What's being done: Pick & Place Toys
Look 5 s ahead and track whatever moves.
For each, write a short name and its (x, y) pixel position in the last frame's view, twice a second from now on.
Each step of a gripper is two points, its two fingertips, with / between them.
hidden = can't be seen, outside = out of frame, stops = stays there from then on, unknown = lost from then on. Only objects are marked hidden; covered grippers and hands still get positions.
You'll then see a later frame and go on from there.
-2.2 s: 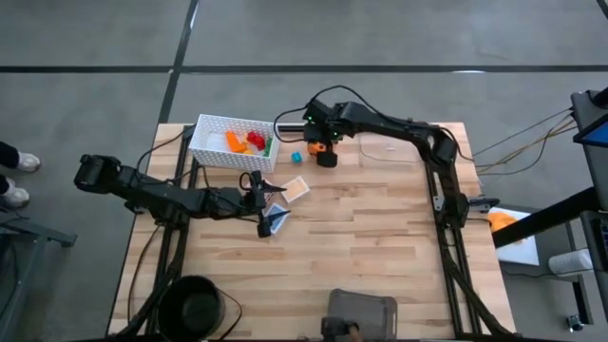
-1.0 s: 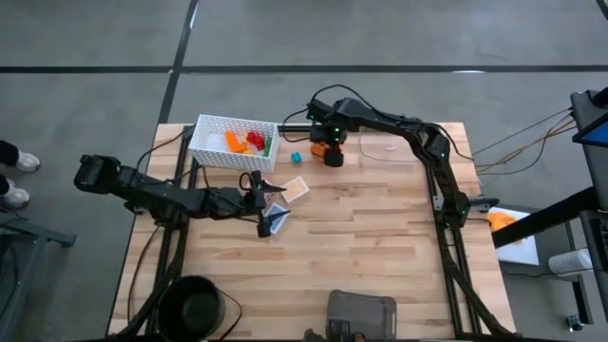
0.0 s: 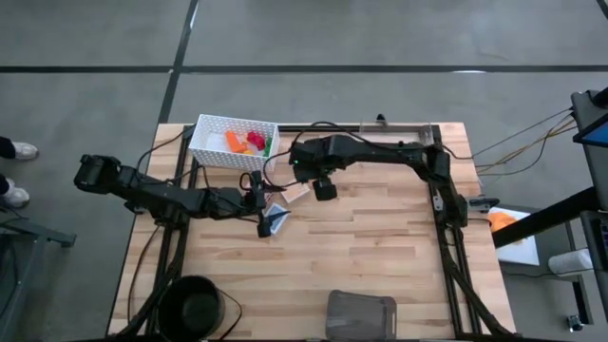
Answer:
orange die: hidden hidden (317, 157) (317, 157) (317, 157) (318, 158) (317, 162) (306, 173) (300, 178) (314, 168) (329, 158)
robot's left gripper: (287, 190)/(290, 211) (287, 190)/(290, 211) (287, 190)/(290, 211) (287, 190)/(290, 211) (287, 190)/(290, 211) (287, 190)/(290, 211) (287, 190)/(290, 211) (286, 191)/(290, 212) (290, 205)/(290, 228) (285, 208)/(284, 232) (283, 209)/(282, 234)
robot's right gripper: (317, 182)/(314, 168) (320, 173)/(318, 152) (321, 169)/(319, 149) (321, 164)/(321, 156) (323, 162)/(322, 156) (322, 157)/(321, 152) (324, 159)/(324, 158) (307, 169)/(307, 168) (305, 177)/(305, 177) (299, 177)/(299, 176) (322, 173)/(322, 173)

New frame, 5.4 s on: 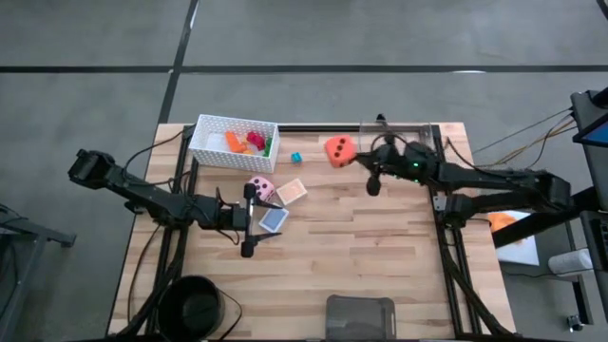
orange die: (340, 150) (376, 134) (387, 135) (389, 143) (380, 146) stops
robot's left gripper: (283, 209)/(282, 233) (283, 209)/(282, 233) (283, 209)/(282, 233) (283, 210)/(282, 234) (283, 210)/(282, 234) (278, 197)/(282, 219) (269, 192)/(275, 211) (265, 193)/(271, 211) (264, 192)/(270, 210) (264, 192)/(267, 210) (256, 187)/(259, 204)
robot's right gripper: (352, 157)/(352, 157) (389, 139)/(390, 138) (394, 146)/(394, 146) (391, 148)/(394, 146) (384, 147)/(398, 137) (353, 168)/(359, 152) (341, 205)/(342, 185) (338, 210)/(339, 190) (339, 215)/(339, 195) stops

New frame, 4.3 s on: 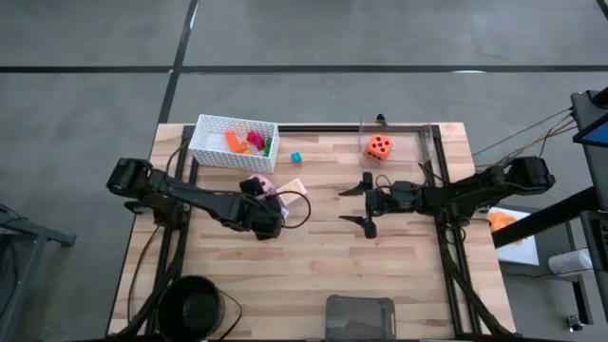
pink die: (260, 187) (260, 187) (260, 186) (260, 185) (260, 184) (270, 190) (282, 198) (307, 204) (340, 211) (352, 212) (351, 210)
robot's left gripper: (266, 192)/(272, 210) (259, 187)/(261, 205) (256, 185)/(259, 203) (256, 187)/(259, 199) (257, 190)/(258, 196) (261, 197)/(261, 200) (273, 198)/(273, 198) (289, 195)/(289, 195) (284, 201)/(284, 201) (278, 196)/(281, 207) (276, 193)/(280, 208)
robot's right gripper: (339, 216)/(339, 196) (339, 216)/(339, 196) (339, 216)/(339, 196) (339, 217)/(339, 197) (339, 218)/(338, 198) (339, 218)/(338, 198) (339, 219)/(338, 199) (340, 220)/(339, 199) (342, 225)/(340, 205) (356, 229)/(354, 210) (351, 225)/(352, 206)

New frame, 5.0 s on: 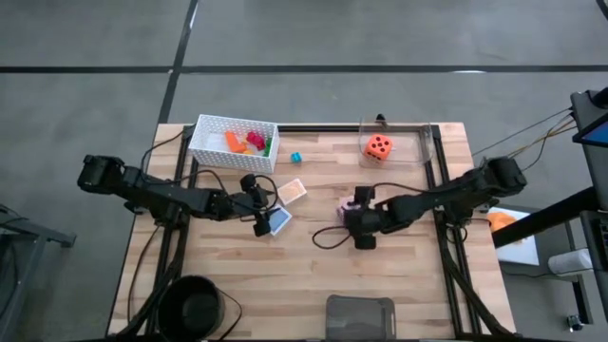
pink die: (351, 210) (350, 210) (349, 210) (347, 209) (344, 208) (352, 195) (375, 166) (398, 136) (402, 137) (405, 148) (403, 149)
robot's right gripper: (351, 225)/(352, 206) (350, 223)/(350, 213) (352, 223)/(352, 214) (350, 223)/(351, 218) (349, 218)/(349, 215) (355, 195)/(355, 194) (375, 158)/(376, 158) (397, 140)/(397, 140) (399, 140)/(401, 140) (393, 141)/(407, 137) (351, 185)/(353, 171)

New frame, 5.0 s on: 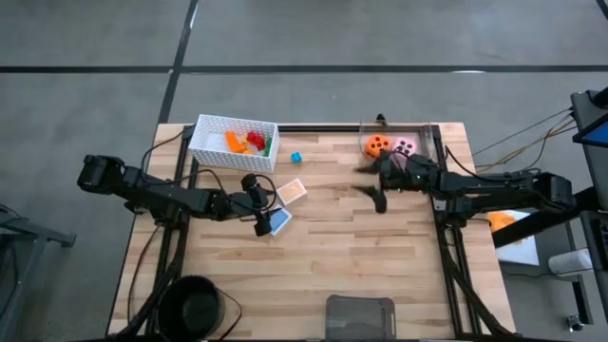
small blue block: (295, 157) (295, 157) (295, 157) hidden hidden hidden hidden hidden (318, 156) (312, 153) (287, 145)
robot's left gripper: (277, 193)/(282, 208) (284, 189)/(289, 203) (298, 167)/(303, 182) (300, 148)/(305, 161) (299, 148)/(304, 160) (293, 149)/(296, 162) (293, 153)/(296, 166) (296, 155)/(297, 162) (302, 156)/(304, 163) (326, 156)/(327, 163) (286, 142)/(290, 148)
robot's right gripper: (351, 185)/(353, 171) (360, 202)/(358, 187) (361, 206)/(358, 191) (361, 210)/(358, 196) stops

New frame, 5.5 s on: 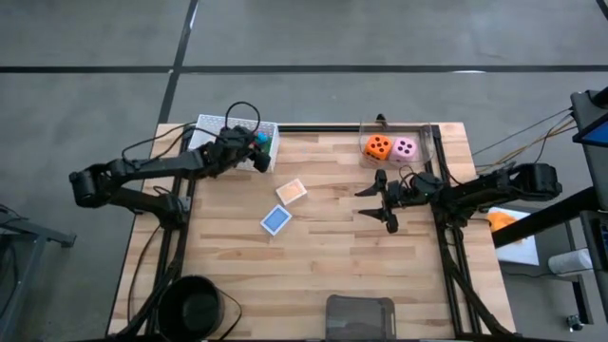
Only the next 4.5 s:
robot's left gripper: (258, 137)/(264, 142) (253, 140)/(259, 144) (248, 139)/(261, 148) (266, 150)/(274, 161) (273, 189)/(278, 203) (275, 212)/(283, 230) (277, 216)/(286, 235) (268, 205)/(279, 224) (268, 210)/(279, 229) (269, 211)/(278, 226)

